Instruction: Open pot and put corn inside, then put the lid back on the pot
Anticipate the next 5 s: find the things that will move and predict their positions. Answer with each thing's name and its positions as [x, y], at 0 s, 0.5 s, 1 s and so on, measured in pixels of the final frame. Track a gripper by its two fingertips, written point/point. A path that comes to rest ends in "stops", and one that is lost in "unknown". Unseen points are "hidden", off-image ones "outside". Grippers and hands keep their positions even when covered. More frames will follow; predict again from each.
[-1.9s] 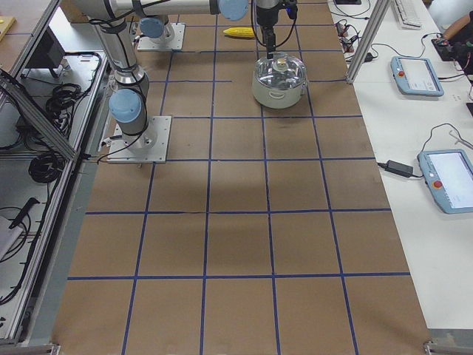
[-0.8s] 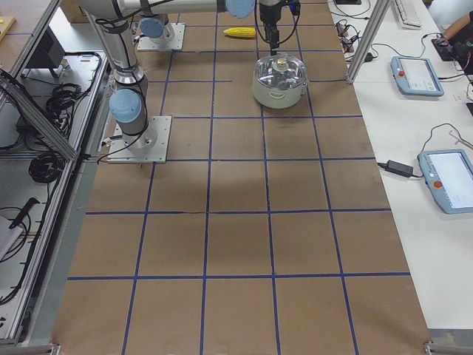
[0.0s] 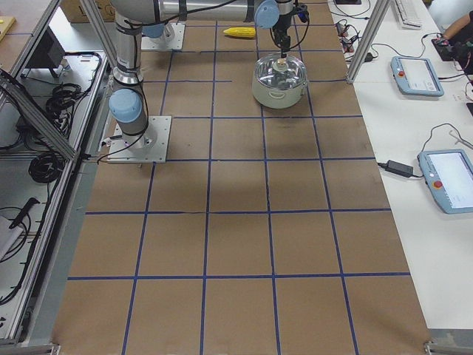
glass pot lid: [280, 70] [280, 70] [280, 70] [280, 70] [280, 69] [280, 63] [279, 57] [278, 52] [264, 60] [255, 69] [250, 77]
robot's left gripper: outside outside outside outside outside outside outside outside outside [254, 10]/[253, 18] [248, 26]/[247, 34]
robot's right gripper: [278, 44]/[284, 57] [280, 49]/[286, 62] [281, 52]/[287, 64] [282, 54]/[289, 66] [282, 56]/[288, 67] [283, 61]/[286, 67] [283, 58]/[286, 65] [281, 40]/[284, 47] [268, 45]/[271, 53] [257, 58]/[260, 65] [252, 65]/[255, 73]

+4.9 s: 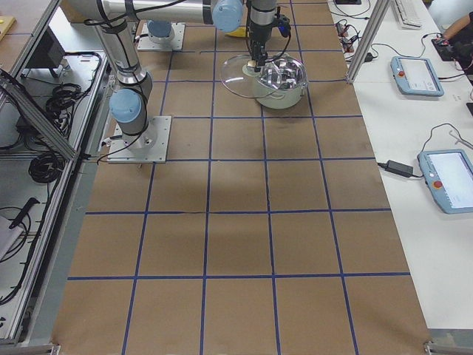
glass pot lid: [251, 75] [248, 79] [246, 83] [246, 84] [246, 85] [245, 85] [245, 86] [245, 86] [251, 78] [262, 70] [275, 66]
yellow corn cob: [239, 33] [239, 31] [240, 29] [255, 33] [270, 37] [278, 48] [280, 65] [281, 81] [280, 78] stops
robot's left gripper: [250, 23]/[248, 31] [246, 30]/[245, 36] [250, 28]/[250, 31] [260, 24]/[260, 27] [275, 32]/[275, 35] [285, 51]/[286, 54] [286, 66]/[286, 70] [284, 55]/[286, 65] [284, 23]/[284, 33] outside/[269, 2] outside
robot's right gripper: [254, 64]/[257, 71] [249, 68]/[252, 76] [249, 71]/[252, 79] [249, 71]/[252, 79] [249, 73]/[252, 80] [249, 74]/[252, 81] [249, 75]/[252, 82] [249, 75]/[252, 82] [255, 64]/[258, 72] [268, 54]/[272, 61] [278, 56]/[282, 63]

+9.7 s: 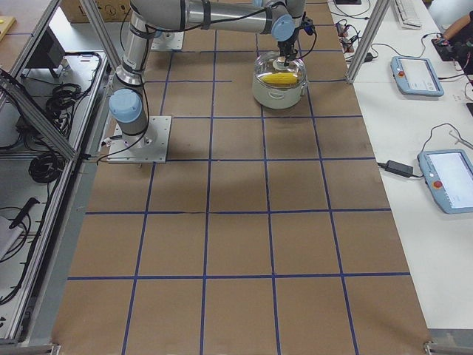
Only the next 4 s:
robot's right gripper: [282, 58]/[287, 65] [283, 60]/[287, 66] [285, 58]/[290, 66] [286, 50]/[294, 62] [281, 45]/[288, 58] [261, 49]/[266, 64] stops

